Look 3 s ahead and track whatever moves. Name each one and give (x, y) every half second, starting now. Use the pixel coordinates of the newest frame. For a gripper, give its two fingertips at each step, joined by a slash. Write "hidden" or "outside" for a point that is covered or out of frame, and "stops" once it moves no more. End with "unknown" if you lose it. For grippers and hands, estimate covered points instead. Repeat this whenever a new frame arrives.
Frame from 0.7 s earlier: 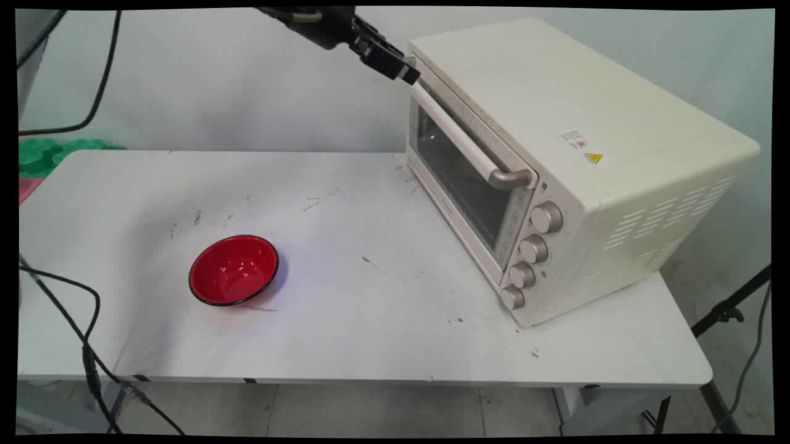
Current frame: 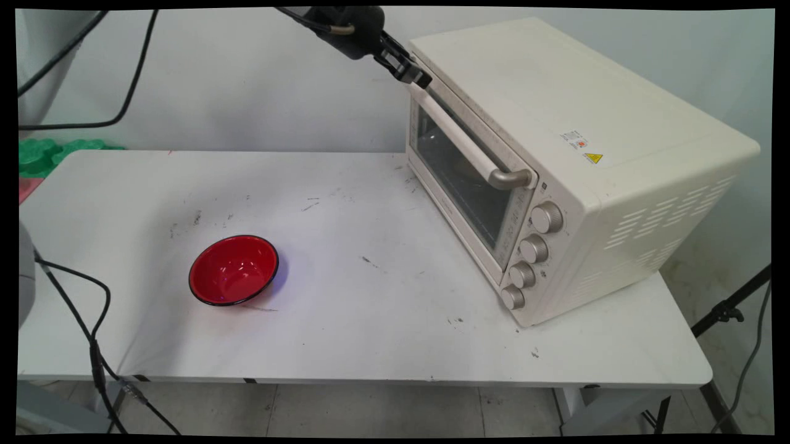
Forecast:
toaster oven glass door with handle: (465, 173) (465, 173) (463, 173) (453, 175) (439, 180) (423, 188) (408, 201)
black robot gripper: (425, 85)/(430, 79) (432, 94)/(437, 87) (434, 103)/(439, 97) (421, 116)/(427, 110) (399, 132)/(405, 126) (374, 149)/(381, 142) (353, 169)/(360, 161)

